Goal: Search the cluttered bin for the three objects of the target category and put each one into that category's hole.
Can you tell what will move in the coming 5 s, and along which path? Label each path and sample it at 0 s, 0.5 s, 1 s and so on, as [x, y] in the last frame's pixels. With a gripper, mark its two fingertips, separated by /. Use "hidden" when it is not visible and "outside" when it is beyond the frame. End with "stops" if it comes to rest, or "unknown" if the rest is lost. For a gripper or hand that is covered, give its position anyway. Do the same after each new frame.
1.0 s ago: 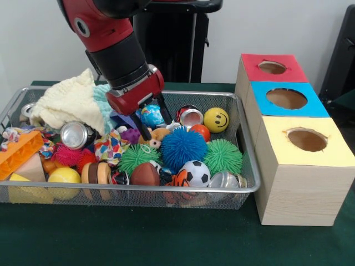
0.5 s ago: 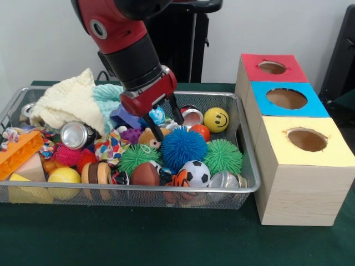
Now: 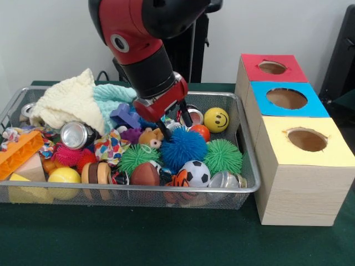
blue spiky ball: [184, 149] [180, 142] [179, 137] stops
tan plush animal: [151, 139] [149, 137] [151, 134] [154, 132] [154, 134] [155, 132] stops
silver toy figure: [172, 128] [168, 125] [169, 120] [167, 114] stops
blue globe ball: [151, 117] [145, 116] [141, 114] [140, 113] [141, 114] [142, 115] [142, 115] [142, 115] [142, 115] [142, 115] hidden
red-orange ball: [199, 135] [199, 135] [201, 134] [202, 134] [205, 134] stops
gripper: [186, 128]/[173, 140] [179, 125]/[166, 136] [178, 115]/[166, 128] [173, 108]/[161, 121] [169, 109]/[157, 122] [164, 116]/[148, 128] [161, 121]/[140, 132] [159, 124]/[138, 135] [156, 133]/[135, 144] [151, 136]/[130, 147] [154, 155]/[135, 168]

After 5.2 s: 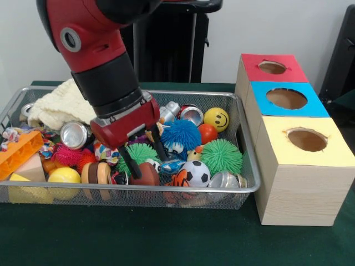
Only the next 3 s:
gripper: [160, 163]/[142, 177] [168, 164]/[152, 179] [168, 143]/[155, 159] [171, 144]/[158, 160] [170, 153]/[156, 168] [171, 155]/[158, 171] [179, 158]/[166, 173]

